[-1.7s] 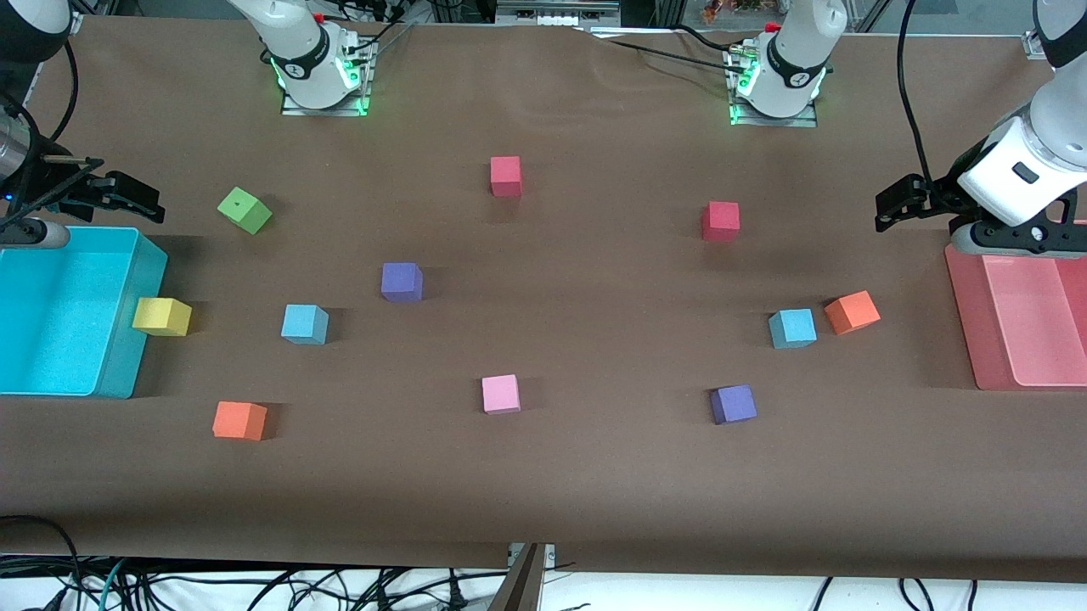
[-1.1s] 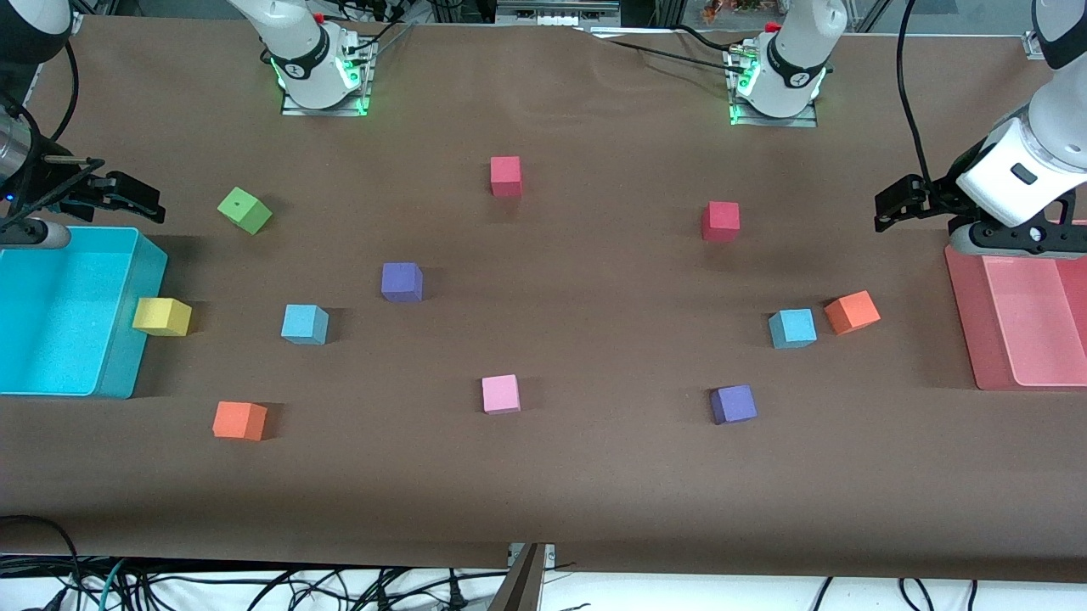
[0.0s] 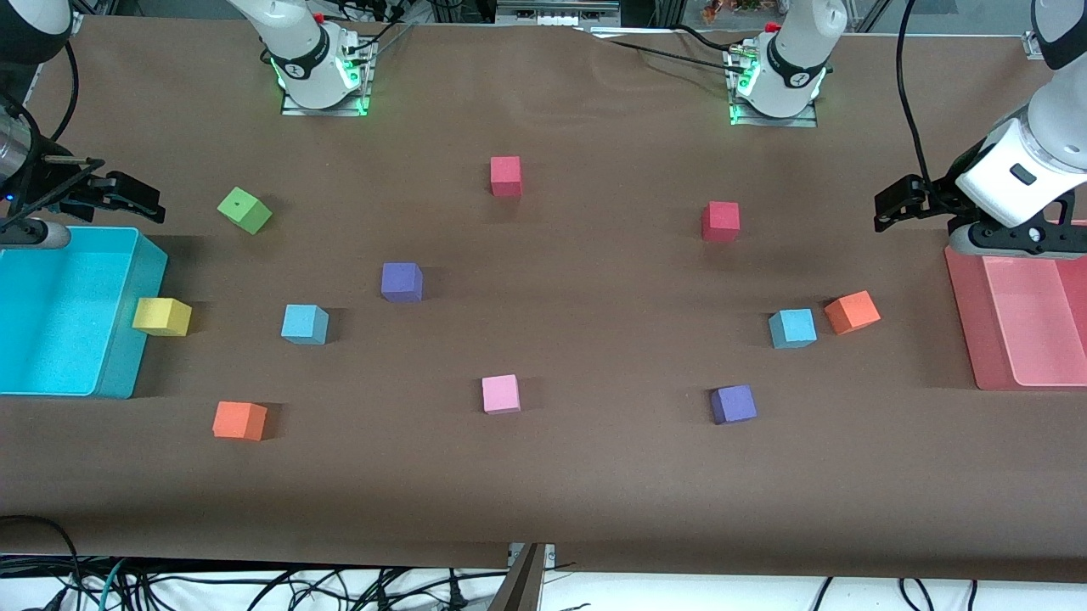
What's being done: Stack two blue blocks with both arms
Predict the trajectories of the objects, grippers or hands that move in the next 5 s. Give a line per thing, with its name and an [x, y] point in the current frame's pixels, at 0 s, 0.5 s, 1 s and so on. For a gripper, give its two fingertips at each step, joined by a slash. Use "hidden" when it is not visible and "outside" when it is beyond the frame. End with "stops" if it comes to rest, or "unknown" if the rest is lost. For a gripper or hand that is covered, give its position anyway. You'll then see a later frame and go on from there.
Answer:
robot's right gripper: [95, 216]/[160, 217] [95, 216]/[160, 217] [95, 216]/[160, 217] [95, 216]/[160, 217] [95, 216]/[160, 217] [96, 216]/[160, 218] [133, 232]/[195, 230] [204, 294]/[258, 290] [247, 317]/[296, 317] [267, 317]/[312, 316] [281, 320]/[324, 319]

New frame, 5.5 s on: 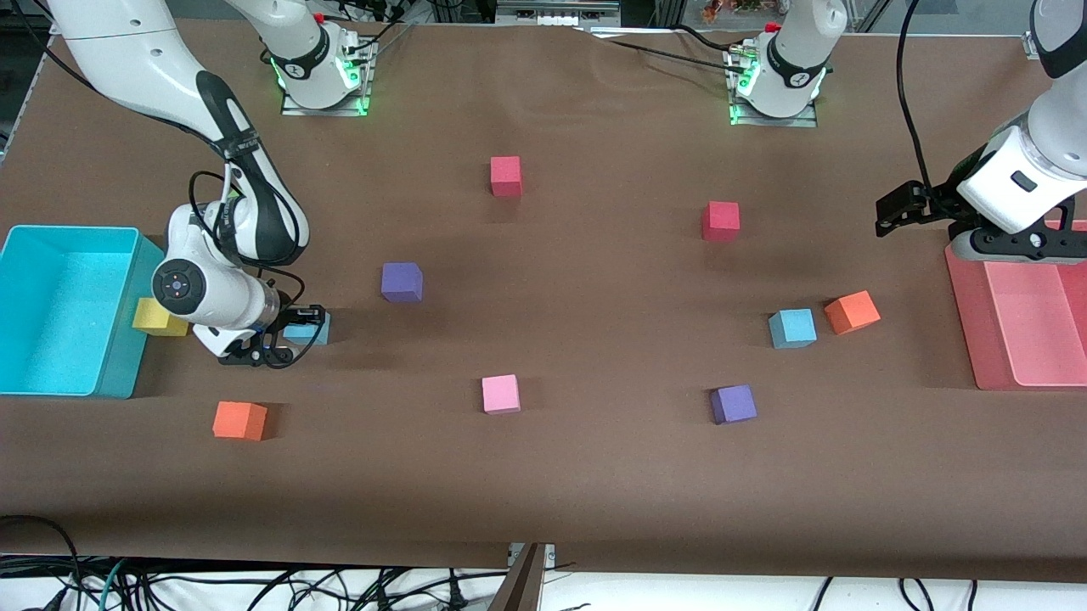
light blue block: [304, 324] [357, 320] [410, 316] [509, 291] [547, 286] [558, 281] stops
robot's left gripper: [880, 229]/[948, 232] [880, 230]/[947, 233] [881, 239]/[948, 242] [879, 242]/[946, 244] [885, 243]/[954, 245] [883, 244]/[950, 246] [871, 248]/[938, 251] [863, 253]/[929, 256] [847, 270]/[910, 274] [839, 278]/[901, 282] [859, 254]/[925, 258]
robot's right gripper: [291, 321]/[317, 321] [294, 327]/[319, 328] [388, 305]/[414, 307] [497, 277]/[522, 279] [530, 275]/[554, 275] [543, 272]/[566, 272] [538, 272]/[578, 272] [538, 278]/[583, 272] [498, 290]/[537, 260] [499, 294]/[524, 256] [524, 294]/[538, 252]

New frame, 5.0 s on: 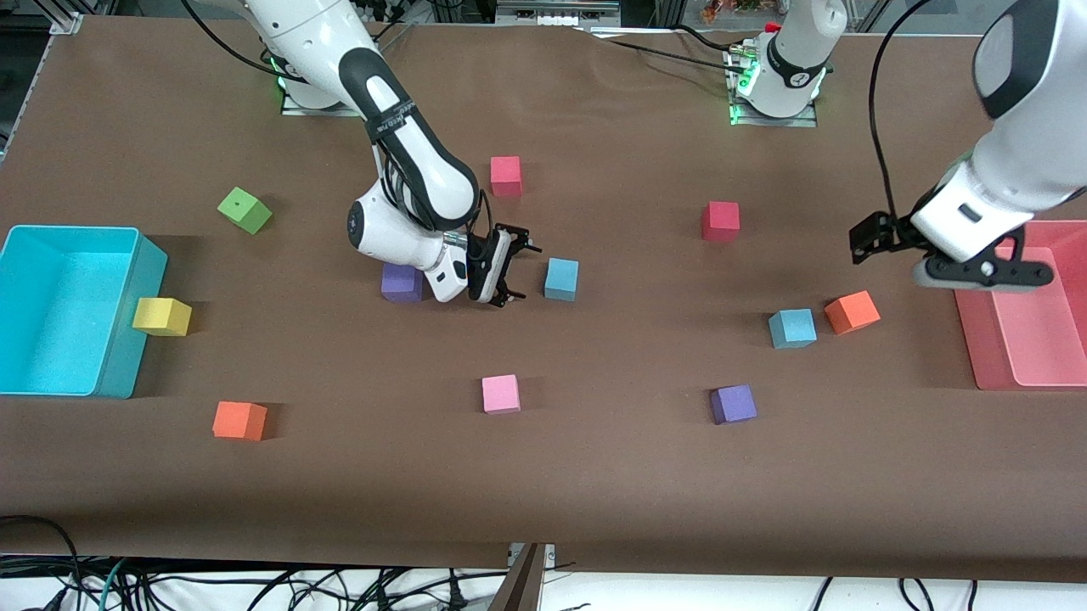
light blue block: [791, 328] [791, 328] [791, 328] [791, 328] [791, 328] [791, 328] [791, 328] [791, 328] [791, 329] [753, 318] [698, 302]
robot's left gripper: [858, 256]/[924, 260] [874, 239]/[941, 241] [865, 256]/[927, 257] [845, 280]/[903, 280] [822, 302]/[875, 301] [794, 321]/[842, 319] [776, 327]/[821, 325] [770, 331]/[815, 329] [776, 332]/[803, 331] [782, 327]/[810, 326] [695, 303]/[724, 305]

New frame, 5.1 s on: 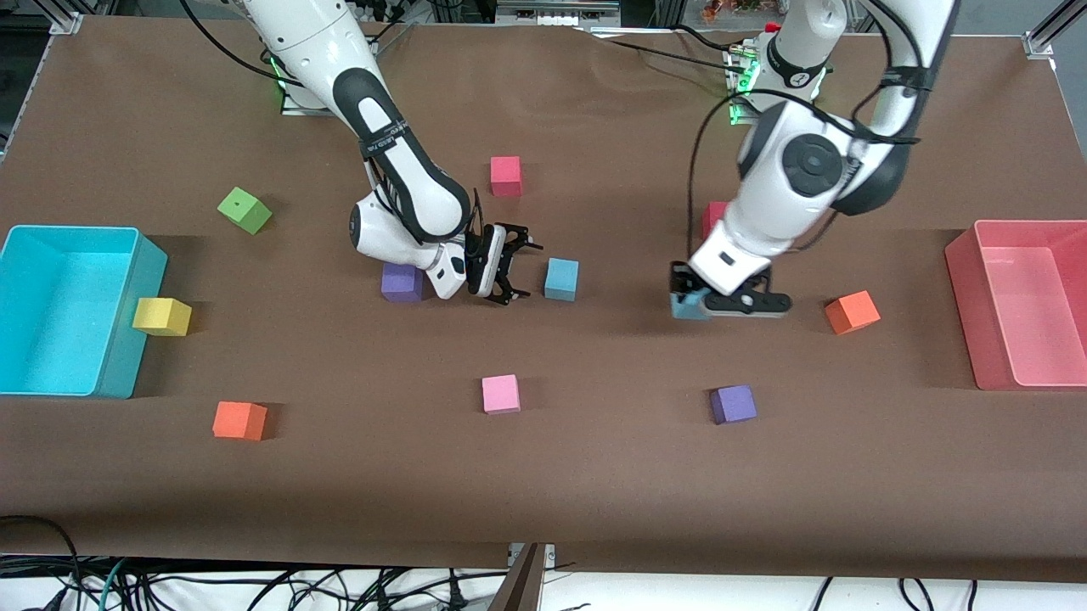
light blue block: [691, 300] [605, 261] [570, 257] [564, 260] stops
robot's left gripper: [682, 298]/[710, 299] [589, 256]/[616, 256] [558, 254]/[585, 252] [551, 256]/[577, 253] [547, 259]/[573, 256] [549, 264]/[575, 262] [547, 265]/[572, 262] [544, 265]/[573, 262] [539, 269]/[584, 264] [537, 274]/[584, 269] [576, 277]/[626, 267]

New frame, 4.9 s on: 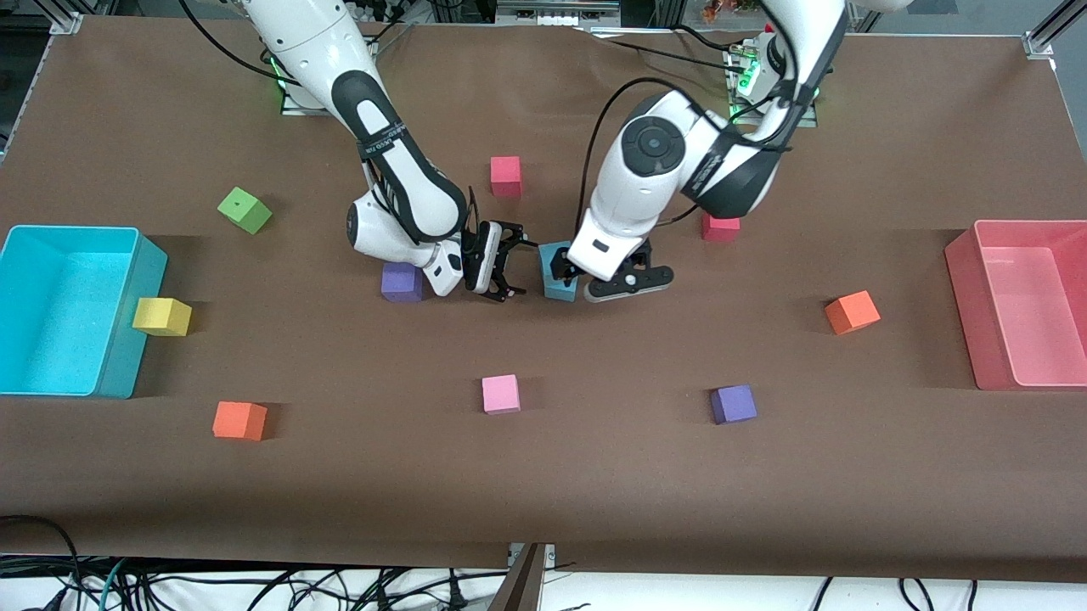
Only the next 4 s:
robot's left gripper: [568, 280]/[617, 271] [633, 262]/[686, 249] [764, 216]/[827, 217] [872, 215]/[937, 223] [890, 210]/[958, 216] [890, 200]/[958, 207] [895, 198]/[963, 204] [906, 199]/[974, 204] [906, 199]/[974, 204]
robot's right gripper: [523, 289]/[534, 247] [510, 287]/[522, 243] [443, 298]/[455, 248] [283, 281]/[301, 234] [208, 252]/[261, 236] [175, 253]/[234, 245] [62, 228]/[128, 228] [79, 225]/[144, 224] [72, 222]/[137, 222]

